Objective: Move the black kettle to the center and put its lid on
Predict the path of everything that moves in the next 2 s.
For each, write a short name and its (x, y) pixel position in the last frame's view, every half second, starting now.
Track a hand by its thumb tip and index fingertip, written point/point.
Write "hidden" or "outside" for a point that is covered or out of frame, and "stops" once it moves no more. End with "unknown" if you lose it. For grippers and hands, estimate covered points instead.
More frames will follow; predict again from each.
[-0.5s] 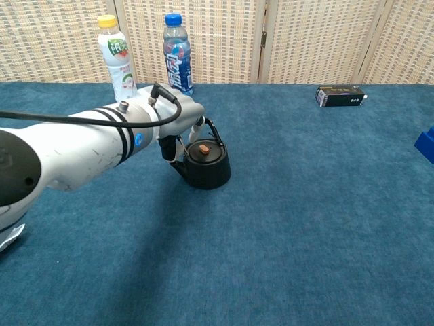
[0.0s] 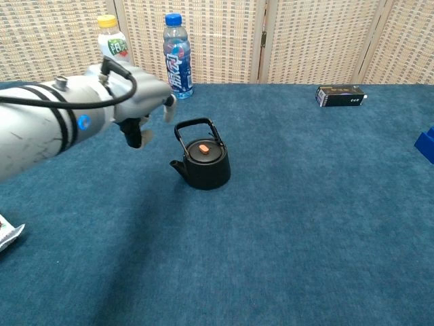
white five-fingered robot hand: (150, 134)/(167, 121) (72, 124)/(92, 106) (33, 125)/(56, 106) outside outside

